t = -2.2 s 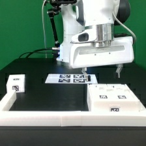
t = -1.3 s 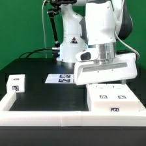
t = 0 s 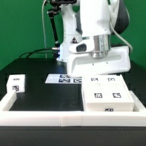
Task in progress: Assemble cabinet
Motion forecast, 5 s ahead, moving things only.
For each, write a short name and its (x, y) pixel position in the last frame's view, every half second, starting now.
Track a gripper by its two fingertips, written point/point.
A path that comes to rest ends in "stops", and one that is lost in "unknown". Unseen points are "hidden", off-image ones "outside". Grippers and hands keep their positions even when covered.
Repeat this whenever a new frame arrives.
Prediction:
white cabinet body with doors: (107, 95) (109, 91) (111, 88) (112, 88) (114, 90) stops
gripper: (100, 90)/(100, 90) (103, 71)/(103, 71) (106, 65)/(106, 65) (107, 63)/(107, 63) (112, 60)/(112, 60) (106, 65)/(115, 64) (64, 70)/(85, 68) (39, 74)/(62, 72) (36, 74)/(59, 72) (4, 76)/(26, 74) (0, 77)/(23, 75)

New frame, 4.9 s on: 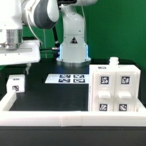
white rectangular cabinet top: (16, 83) (16, 83) (16, 83) (18, 83) (22, 82) (33, 73) (50, 59) (56, 55) (73, 50) (92, 47) (102, 49)
gripper: outside/(22, 75) (5, 79)/(27, 77) (5, 83)/(27, 80) (7, 84)/(28, 82) (11, 84)/(26, 82) (23, 72)/(39, 71) (43, 57)/(61, 56) (44, 56)/(61, 55) (64, 48)/(83, 47) (81, 48)/(101, 48) (91, 50)/(110, 49)

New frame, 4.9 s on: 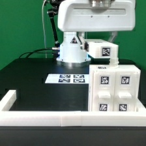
white cabinet body with doors: (114, 91) (114, 91) (114, 91) (114, 91) (114, 91) (115, 91) (115, 91) (116, 91) (117, 91) (117, 91) (117, 90)
white rectangular cabinet top: (101, 48) (109, 52) (117, 54) (116, 59) (116, 60) (115, 60) (115, 60) (115, 60) (116, 60) (118, 60) (121, 58)
gripper: (87, 49)/(107, 48) (95, 54)/(115, 53) (103, 56)/(122, 55) (102, 62)/(121, 60) (102, 62)/(121, 60) (102, 62)/(122, 60) (104, 61)/(126, 61) (108, 61)/(129, 62) (111, 61)/(130, 62) (117, 61)/(128, 63) (123, 60)/(128, 63)

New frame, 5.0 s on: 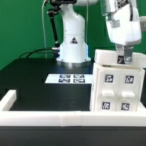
white cabinet body with doors: (117, 90) (117, 90) (114, 91) stops
white rectangular cabinet top: (121, 58) (120, 57) (114, 60) stops
gripper: (123, 60)/(128, 63) (124, 58)/(125, 62) (124, 55)/(127, 59) (126, 45)/(129, 47) (120, 47)/(136, 47) (116, 46)/(144, 45) (108, 48)/(140, 45) (110, 49)/(134, 45) (117, 52)/(125, 48) (115, 60)/(121, 55) (112, 61)/(118, 57)

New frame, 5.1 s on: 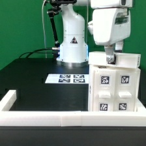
white cabinet body with doors: (114, 91) (113, 90) (114, 90) (113, 90) (113, 90) (112, 90) (112, 89) stops
gripper: (112, 61)/(118, 57) (107, 61)/(121, 57) (105, 61)/(125, 58) (104, 60)/(126, 58) (105, 60)/(127, 59) (106, 60)/(125, 59) (107, 58)/(118, 58) (110, 58)/(116, 59) (111, 52)/(121, 51) (112, 49)/(123, 47) (109, 48)/(136, 46)

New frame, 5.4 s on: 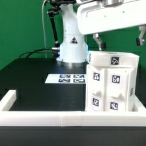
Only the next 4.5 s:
gripper: (106, 49)/(137, 46) (107, 50)/(135, 46) (111, 51)/(128, 47) (119, 53)/(121, 49) (119, 55)/(113, 51) (116, 59)/(109, 54) (111, 59)/(109, 55) (105, 59)/(114, 56) (102, 58)/(118, 56) (101, 58)/(121, 57)

